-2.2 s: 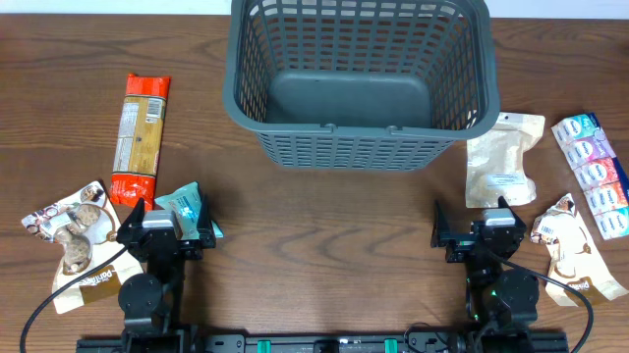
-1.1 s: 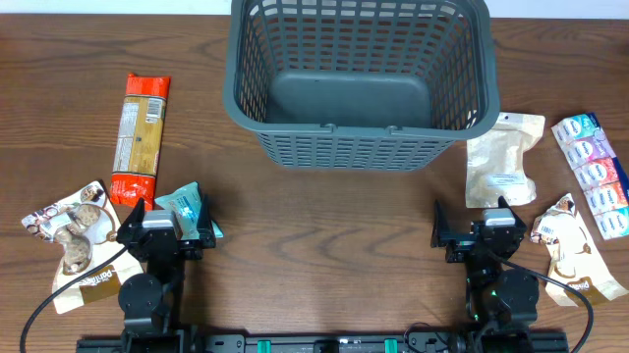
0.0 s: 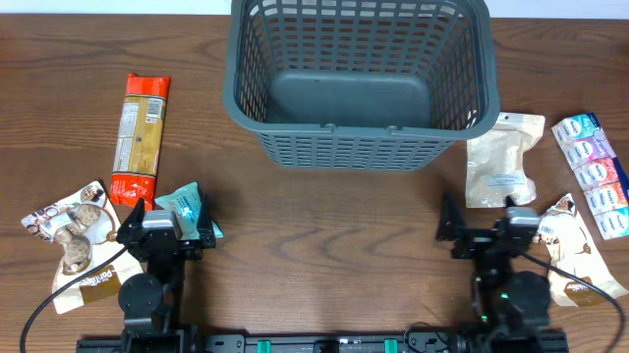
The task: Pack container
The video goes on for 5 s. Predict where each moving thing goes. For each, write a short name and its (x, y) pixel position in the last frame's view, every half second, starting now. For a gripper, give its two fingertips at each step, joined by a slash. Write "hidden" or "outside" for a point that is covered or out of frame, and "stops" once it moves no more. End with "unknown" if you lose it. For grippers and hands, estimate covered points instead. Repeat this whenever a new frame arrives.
plain beige pouch: (502, 160) (502, 160) (502, 160) (502, 160) (502, 160) (502, 160) (504, 148) (543, 80) (521, 43) (424, 34) (376, 60)
robot's right gripper: (453, 192)/(505, 197) (531, 161)/(601, 177) (550, 149)/(616, 158) (520, 143)/(569, 152) (499, 147)/(541, 154) (476, 170)/(506, 174) (488, 171)/(489, 171) (550, 87)/(552, 87) (560, 49)/(563, 49) (431, 37)/(433, 35) (385, 67)/(387, 66)

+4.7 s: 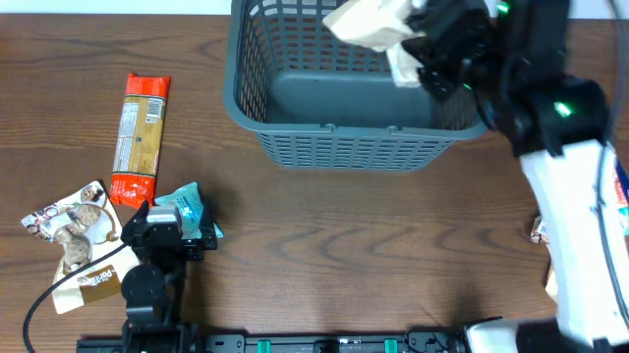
plain beige pouch: (385, 34) (371, 78) (366, 107) (372, 113) stops
multicolour tissue multipack: (595, 176) (595, 176) (595, 176) (595, 176) (595, 176) (595, 176) (595, 176) (595, 174) (591, 171) (579, 146) (540, 88)
robot's right gripper: (407, 43)/(409, 41) (380, 93)/(381, 92) (371, 127)/(382, 102) (415, 31)/outside (622, 83)/outside (619, 147)/outside (595, 168)/outside (584, 176)/outside (579, 181)/(604, 186) (570, 167)/(574, 168) (607, 31)/(616, 31)

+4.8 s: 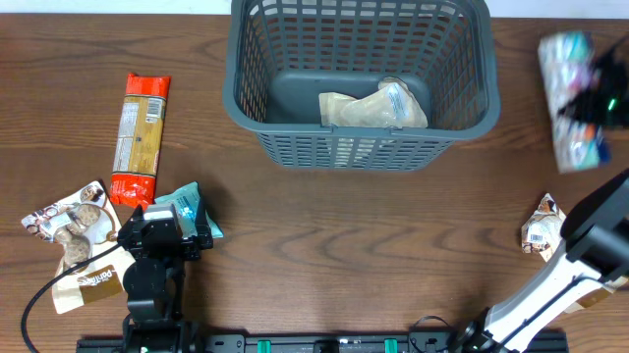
multicolour tissue multipack: (573, 102) (474, 61) (408, 44) (372, 79) (354, 125) (352, 140) stops
robot's right gripper: (573, 101)/(580, 102) outside (413, 52)/(417, 43) (367, 98)/(370, 90) (365, 107)/(386, 69) (489, 100)/(554, 72) (523, 167)/(599, 154) (501, 251)/(567, 236) (505, 233)/(561, 212) (526, 220)/(573, 208) (541, 227)/(585, 219)

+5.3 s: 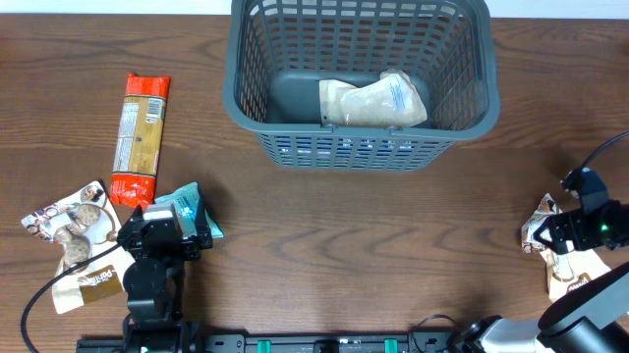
cream and brown snack bag: (570, 258) (570, 258) (570, 258) (568, 254) (561, 244) (564, 229) (564, 188) (542, 101) (453, 58) (381, 84) (368, 101)
robot's right gripper: (537, 235)/(578, 226) (532, 256)/(575, 245) (542, 259)/(586, 248) (548, 248)/(593, 236) (539, 240)/(577, 229) (546, 225)/(554, 222) (539, 196)/(539, 196) (560, 55)/(560, 55) (406, 55)/(406, 55) (368, 81)/(368, 80) (353, 114)/(368, 71)

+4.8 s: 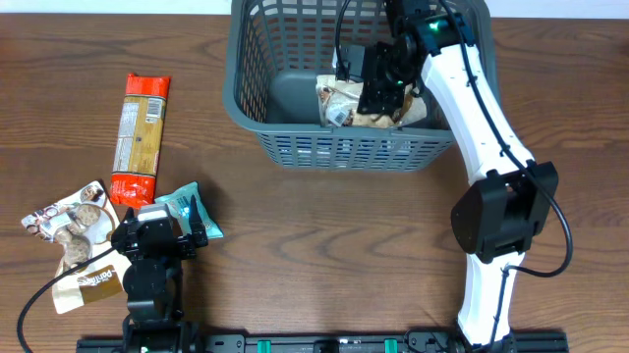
small teal packet: (190, 215) (190, 215) (190, 215) (190, 215) (190, 215) (187, 216) (184, 217) (183, 217) (182, 209) (186, 69) hidden
robot's left gripper: (132, 209)/(186, 200) (135, 214)/(188, 204) (125, 205)/(183, 195) (155, 206)/(206, 197) (161, 211)/(210, 202) (155, 215)/(202, 202) (160, 230)/(204, 213) (177, 226)/(187, 222) (179, 210)/(184, 208) (168, 62)/(176, 61) outside
robot's right gripper: (357, 113)/(366, 74) (383, 52)/(425, 7) (547, 60)/(613, 65) (503, 101)/(550, 110) (503, 101)/(551, 110) (505, 102)/(553, 110) stops

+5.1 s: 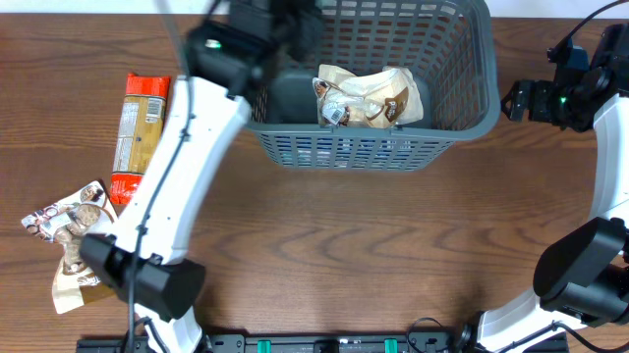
small teal packet: hidden (352, 80) (296, 101) stops
red-ended spaghetti pack: (141, 141) (141, 141) (141, 141) (141, 141) (141, 141) (141, 141) (141, 141) (144, 141) (164, 110) (192, 57) (221, 5)
robot's left gripper: (304, 3)/(310, 8) (332, 68)/(334, 81) (318, 41)/(332, 91) outside/(174, 21) (53, 81)/(112, 77) (108, 124)/(154, 123) (120, 139)/(163, 138) (129, 147)/(160, 146) (143, 135)/(146, 135) (132, 35)/(136, 36) outside

